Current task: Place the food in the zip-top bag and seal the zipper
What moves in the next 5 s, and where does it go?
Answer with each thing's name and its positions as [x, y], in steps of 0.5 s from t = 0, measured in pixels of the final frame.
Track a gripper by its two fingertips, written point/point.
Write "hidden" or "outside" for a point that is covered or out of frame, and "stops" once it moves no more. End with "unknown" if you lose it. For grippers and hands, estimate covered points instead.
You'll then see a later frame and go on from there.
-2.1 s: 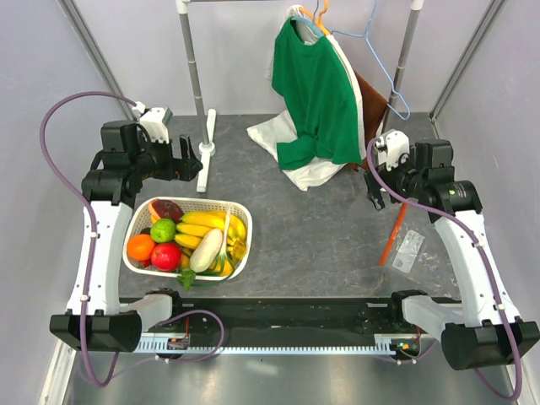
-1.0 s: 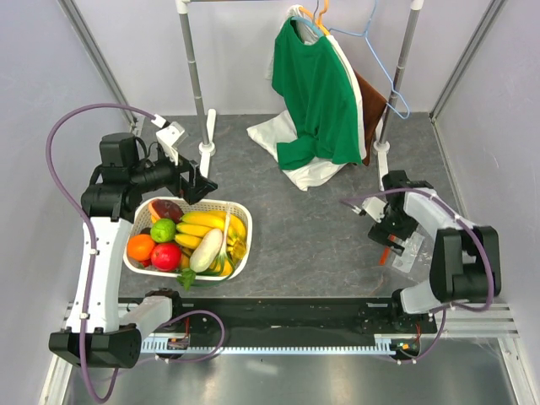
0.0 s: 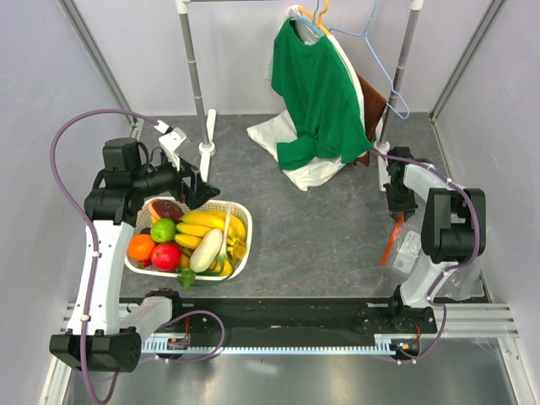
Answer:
clear zip-top bag with orange zipper: [429, 249] [407, 237] [386, 225] [370, 218] [368, 219] [365, 220] [362, 225] [358, 227] [352, 226] [349, 223] [346, 224]
robot's left gripper: [200, 170]/[219, 189] [202, 171]/[220, 190] [213, 177]/[228, 191] [281, 199]/[292, 209] [318, 199]/[332, 200] [327, 195]/[337, 196] [328, 199]/[337, 199] [333, 201]/[333, 201] [323, 205]/[323, 205] [326, 199]/[326, 199] [316, 203]/[316, 203]
robot's right gripper: [399, 220]/[406, 220] [386, 219]/[386, 219] [361, 207]/[361, 207] [348, 207]/[348, 207] [346, 205]/[346, 205] [340, 207]/[340, 207] [337, 208]/[337, 208] [339, 207]/[339, 207] [339, 206]/[349, 203] [338, 218]/[342, 216] [337, 217]/[346, 213]

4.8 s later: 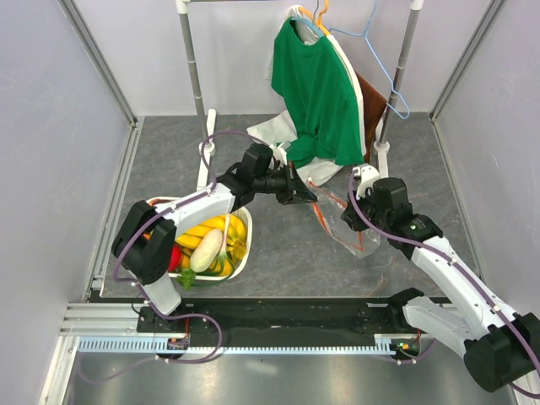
clear zip-top bag with orange zipper: [346, 220] [345, 228] [353, 224] [363, 222] [358, 225] [346, 225] [336, 224] [340, 231] [343, 234] stops
robot's left gripper: [317, 200]/[317, 200] [318, 207]/[318, 207] [317, 196]/[322, 196] [309, 192]/[327, 194] [325, 214]/[343, 220] [310, 215]/[310, 215] [300, 215]/[300, 215] [271, 195]/[286, 205] [211, 192]/[230, 212] [199, 230]/[211, 247] [196, 246]/[208, 264]
robot's right gripper: [342, 216]/[344, 215] [335, 216]/[344, 213] [345, 209]/[345, 209] [347, 207]/[347, 207] [346, 210]/[346, 210] [351, 207]/[351, 207] [357, 211]/[357, 211] [348, 217]/[348, 217] stops

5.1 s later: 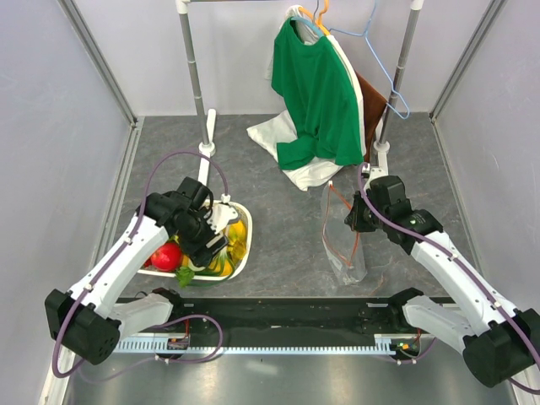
clear zip-top bag with orange zipper: [344, 235] [345, 235] [347, 231] [348, 230] [349, 230] [345, 232] [340, 233] [337, 234] [334, 235] [331, 233] [328, 230]
white radish with green leaves: [202, 254] [200, 251] [255, 215] [334, 218] [336, 220] [331, 229] [329, 240] [327, 242] [326, 245] [324, 242] [322, 237]
robot's left gripper: [196, 245]/[209, 264] [198, 248]/[207, 261] [254, 211]/[260, 223] [332, 220]/[339, 221] [331, 223]/[341, 219] [321, 213]/[335, 213] [304, 214]/[325, 218] [297, 210]/[317, 216] [311, 225]/[311, 225] stops
robot's right gripper: [346, 220]/[346, 220] [346, 220]/[346, 220] [345, 216]/[345, 216] [344, 215]/[344, 215] [345, 213]/[345, 213] [338, 215]/[338, 215] [336, 216]/[336, 216] [334, 217]/[334, 217] [327, 218]/[341, 217] [332, 220]/[344, 218] [338, 212]/[338, 212]

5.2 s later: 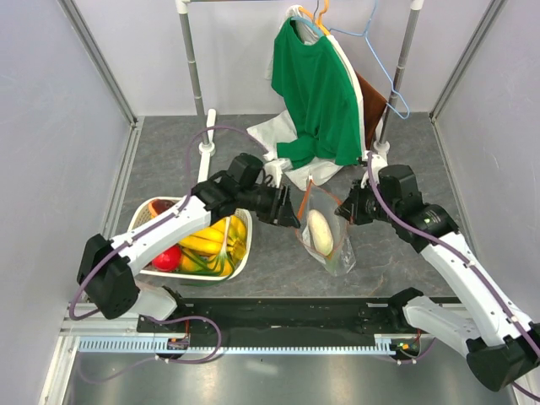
round green fruit: hidden hidden hidden hidden [163, 230] [163, 230] [163, 230] [164, 229] [161, 219] [152, 203] [242, 185]
robot's left gripper: [292, 222]/[300, 225] [211, 193]/[232, 212] [164, 224]/[187, 246] [155, 236]/[177, 257] [135, 196]/[160, 211] [127, 186]/[143, 199] [145, 208]/[160, 225] [159, 230]/[175, 242] [159, 230]/[174, 238] [142, 207]/[157, 215] [253, 179]/[260, 197]

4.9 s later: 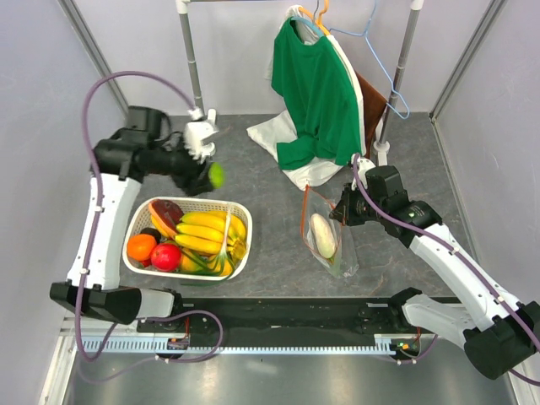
round green fruit: [212, 175] [315, 208] [314, 237] [335, 252] stops
bunch of yellow bananas: [205, 234] [205, 234] [205, 234] [205, 234] [205, 234] [205, 234] [206, 234] [204, 229] [185, 211] [177, 181] [255, 201]
robot's left gripper: [201, 172]/[212, 187] [309, 205]/[314, 221] [313, 215]/[324, 232] [260, 183]/[274, 200] [169, 207]/[192, 216] [167, 220]/[189, 230] [188, 223]/[204, 232] [191, 221]/[197, 225] [164, 201]/[172, 205] [149, 175]/[159, 179] [252, 184]/[258, 192]

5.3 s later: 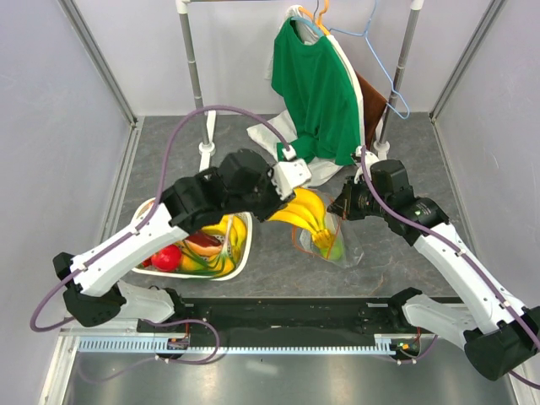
clear zip-top bag with orange zipper: [327, 232] [327, 233] [327, 238] [325, 239] [321, 235] [320, 234] [316, 229] [317, 230] [321, 231] stops
round green fruit: [332, 249] [330, 246] [336, 251] [340, 254] [339, 255] [337, 255] hidden [335, 262] stops
bunch of yellow bananas: [302, 214] [314, 223] [318, 235] [320, 235] [319, 227] [318, 227] [308, 229] [316, 228] [323, 226] stops
robot's left gripper: [281, 194]/[286, 204] [291, 203]/[294, 213] [310, 221]/[311, 231] [289, 191]/[300, 218] [265, 212]/[281, 229] [278, 232]/[292, 243] [301, 233]/[301, 233] [293, 234]/[293, 234] [233, 209]/[247, 223] [165, 232]/[184, 252] [160, 246]/[174, 269]

